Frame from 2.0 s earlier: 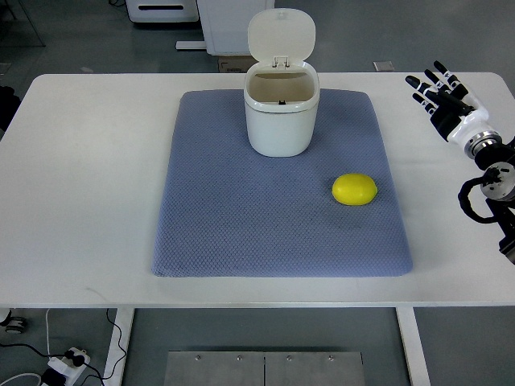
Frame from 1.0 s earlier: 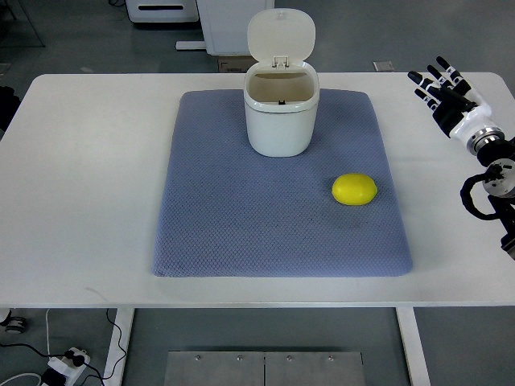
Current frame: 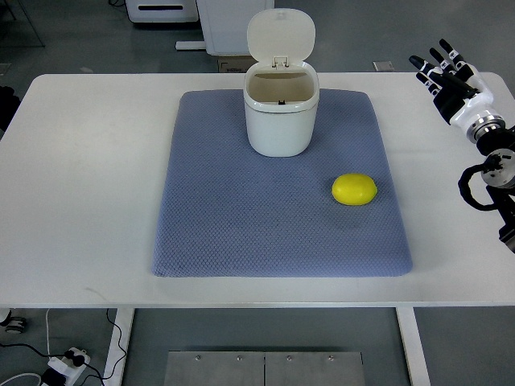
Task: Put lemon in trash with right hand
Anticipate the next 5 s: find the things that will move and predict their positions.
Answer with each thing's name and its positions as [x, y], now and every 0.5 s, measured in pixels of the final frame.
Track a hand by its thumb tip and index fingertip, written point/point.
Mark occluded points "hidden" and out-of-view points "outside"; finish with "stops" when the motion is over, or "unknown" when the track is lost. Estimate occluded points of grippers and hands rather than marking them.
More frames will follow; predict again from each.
black and white robot hand: [410, 58]/[441, 41] [395, 86]/[422, 71] [388, 96]/[419, 68] [392, 107]/[421, 65] [396, 114]/[411, 65] [399, 121]/[400, 66] [393, 132]/[379, 71] [374, 150]/[344, 88] [370, 175]/[335, 116] [365, 192]/[329, 136] [368, 204]/[331, 150]

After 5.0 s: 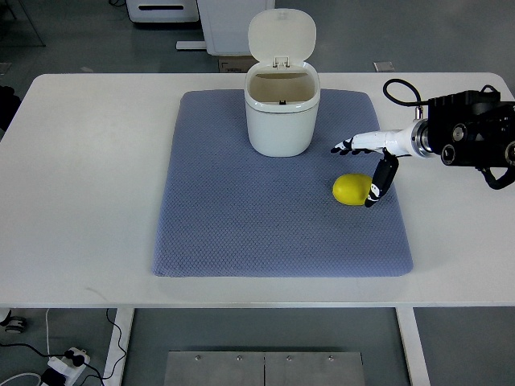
yellow lemon: [354, 189] [354, 189] [354, 188] [353, 187] [358, 174] [372, 144] [380, 111] [372, 65] [325, 44] [291, 50] [283, 56]
black and white robot hand: [368, 205]/[332, 151] [363, 207]/[328, 153] [361, 205]/[330, 162] [359, 204]/[332, 172] [363, 191]/[339, 167] [374, 162]/[351, 139] [381, 129]/[359, 107] [371, 85]/[349, 60] [325, 64]/[303, 38] [291, 71]/[269, 45] [283, 76]/[262, 51]

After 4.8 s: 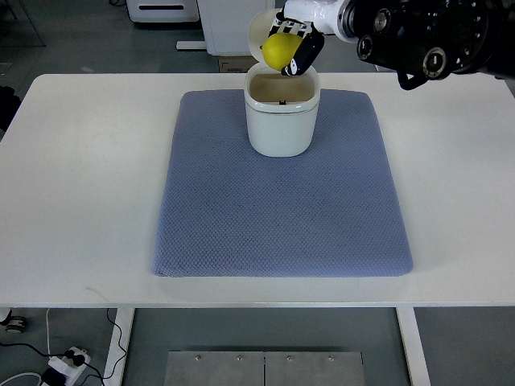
yellow lemon: [284, 52] [282, 61] [288, 67] [290, 68] [291, 69] hidden hidden hidden hidden hidden hidden
black and white robot hand: [284, 72]/[263, 47] [281, 80]/[262, 55] [286, 86]/[269, 61] [287, 88]/[270, 63] [298, 84]/[280, 61] [323, 71]/[306, 53] [347, 58]/[331, 46] [371, 57]/[370, 21] [385, 55]/[402, 1] [400, 30]/[430, 0] [403, 56]/[431, 41]

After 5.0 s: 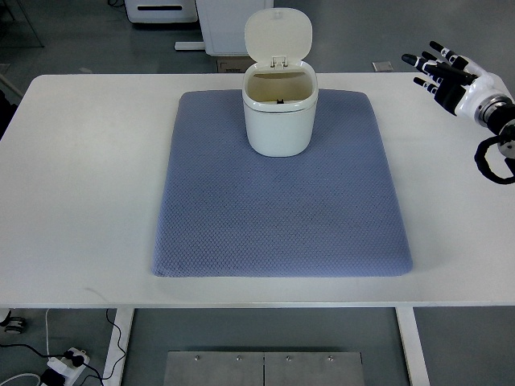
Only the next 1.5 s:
black and white robot hand: [403, 57]/[431, 43] [414, 77]/[433, 81] [411, 89]/[431, 89] [410, 98]/[430, 96]

